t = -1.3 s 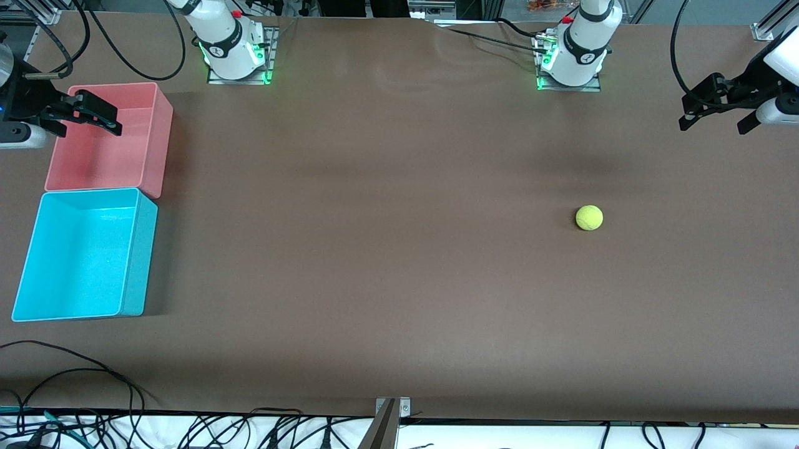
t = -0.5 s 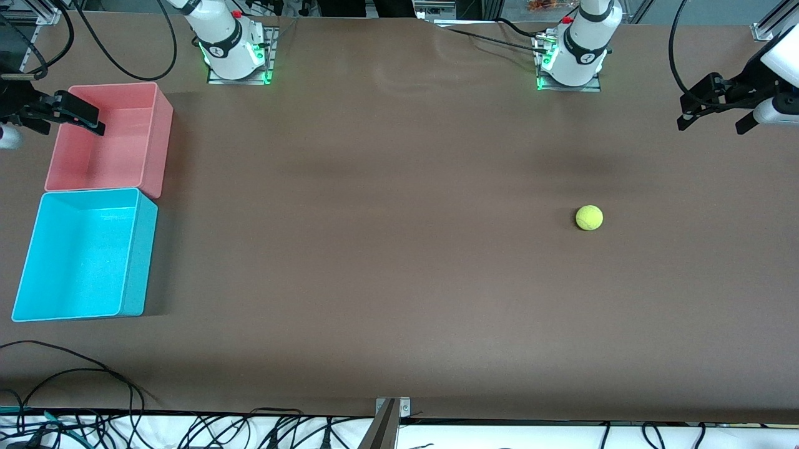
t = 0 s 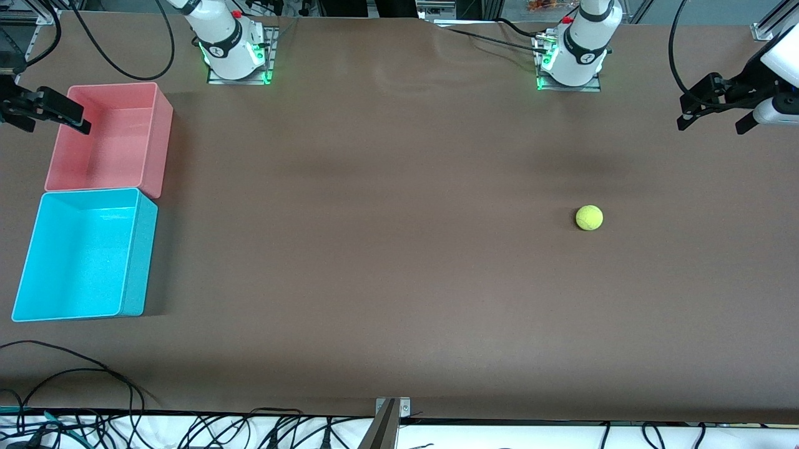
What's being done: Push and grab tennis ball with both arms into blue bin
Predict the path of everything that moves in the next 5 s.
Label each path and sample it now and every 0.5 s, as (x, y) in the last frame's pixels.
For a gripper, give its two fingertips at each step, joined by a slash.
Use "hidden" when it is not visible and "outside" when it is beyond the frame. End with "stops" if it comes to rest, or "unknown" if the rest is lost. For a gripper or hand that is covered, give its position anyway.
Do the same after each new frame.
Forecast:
robot's left gripper: (682, 123)/(735, 127) (682, 123)/(735, 127) (682, 123)/(735, 127) (681, 123)/(734, 127) (681, 123)/(734, 127) (681, 123)/(734, 127) (681, 129)/(733, 132) (678, 132)/(730, 136) (681, 139)/(731, 141) (669, 142)/(719, 145) (672, 146)/(721, 148)

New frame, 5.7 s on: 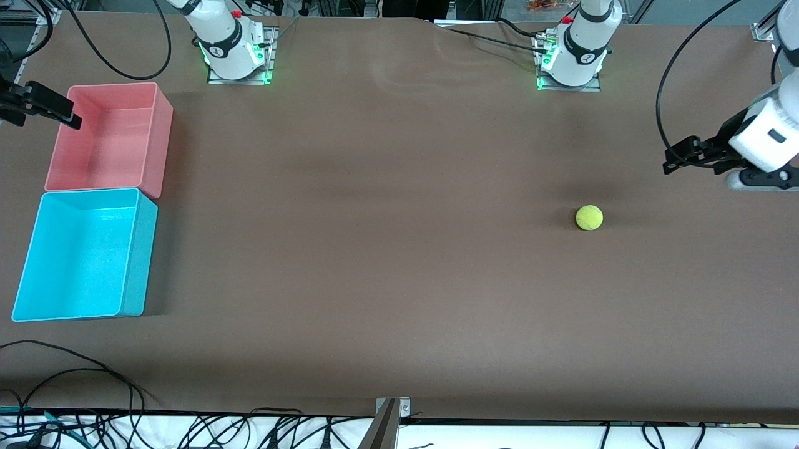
robot's left gripper: (667, 166)/(713, 167) (656, 172)/(700, 173) (640, 185)/(681, 185) (625, 191)/(662, 192) (625, 188)/(640, 192) (634, 193)/(634, 193) (633, 187)/(633, 188) (630, 194)/(630, 195) (625, 203)/(625, 204) (619, 206)/(619, 206) (618, 211)/(618, 212)

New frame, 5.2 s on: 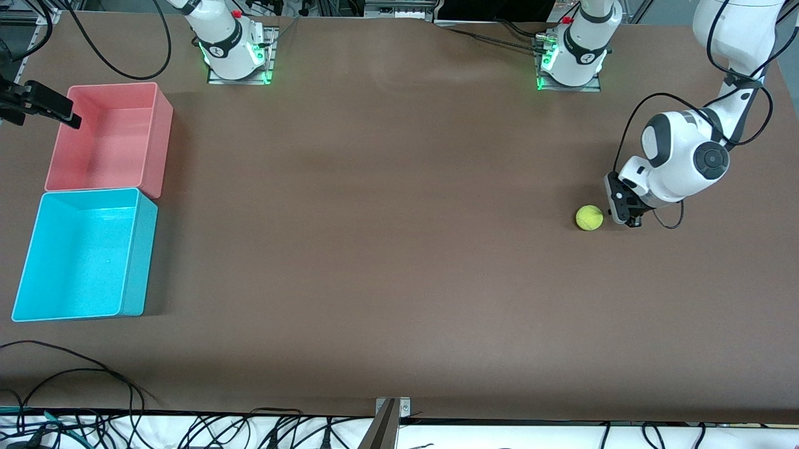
yellow tennis ball: (589, 218) (589, 218) (586, 219) (550, 226) (474, 241) (402, 252) (338, 256) (287, 252) (251, 246) (223, 241) (206, 236)
robot's left gripper: (612, 211)/(613, 212) (607, 209)/(607, 209) (608, 212)/(608, 212) (557, 213)/(557, 213) (556, 219)/(556, 219) (579, 207)/(585, 217) (594, 190)/(613, 219) (616, 184)/(642, 214) (640, 173)/(676, 201) (662, 140)/(707, 161) (691, 89)/(744, 101)
robot's right gripper: (25, 121)/(77, 124) (25, 121)/(77, 124) (25, 121)/(77, 124) (25, 120)/(77, 123) (25, 120)/(77, 123) (38, 127)/(89, 129) (104, 158)/(150, 155) (160, 232)/(201, 226) (191, 260)/(227, 253) (197, 248)/(231, 242) (185, 240)/(217, 234)

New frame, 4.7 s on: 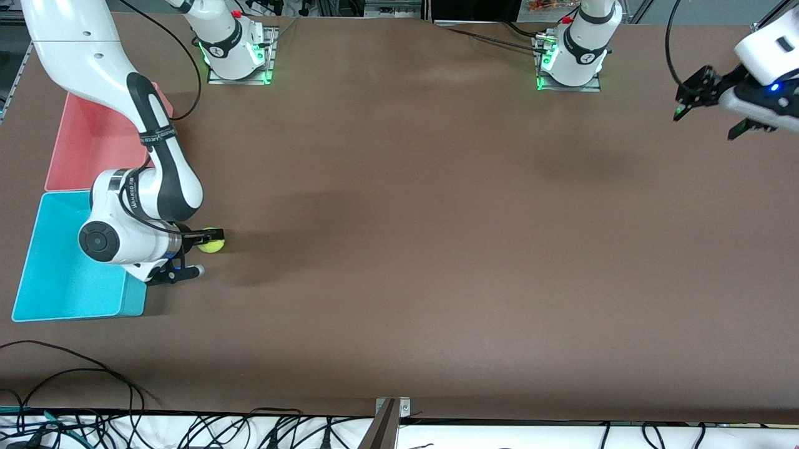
yellow tennis ball: (211, 239) (201, 234) (197, 232) (191, 233) (154, 229) (105, 223) (88, 224) (101, 229) (108, 230) stops
robot's left gripper: (677, 117)/(727, 134) (694, 83)/(748, 88) (680, 88)/(734, 92) (685, 100)/(739, 105) (689, 111)/(744, 116) (698, 112)/(751, 116) stops
robot's right gripper: (186, 243)/(219, 237) (185, 242)/(215, 236) (184, 232)/(211, 226) (183, 229)/(203, 225) (174, 237)/(192, 233) (113, 222)/(133, 217) (82, 220)/(98, 217) (108, 228)/(122, 224) (116, 227)/(130, 223) (115, 227)/(131, 223) (106, 234)/(130, 227)

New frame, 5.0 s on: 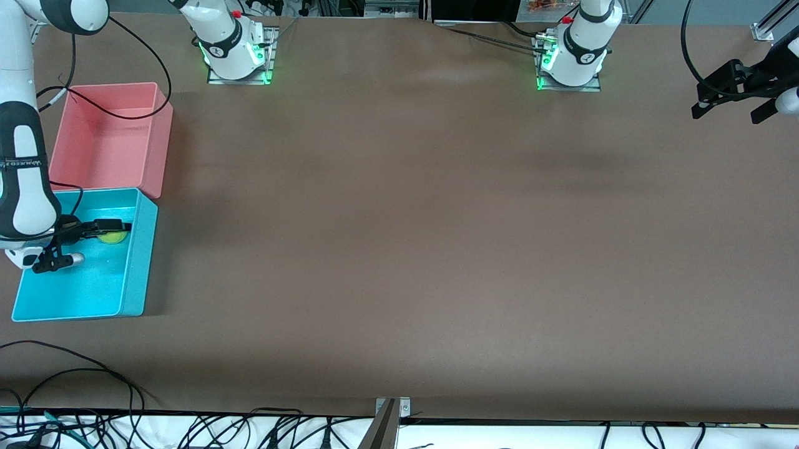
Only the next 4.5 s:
robot's right gripper: (105, 234)/(129, 227) (87, 232)/(114, 224) (51, 217)/(82, 209) (16, 183)/(54, 177) outside/(35, 150) outside/(15, 147) (41, 153)/(88, 155) (67, 146)/(115, 144) (42, 135)/(93, 135) (41, 136)/(92, 136)

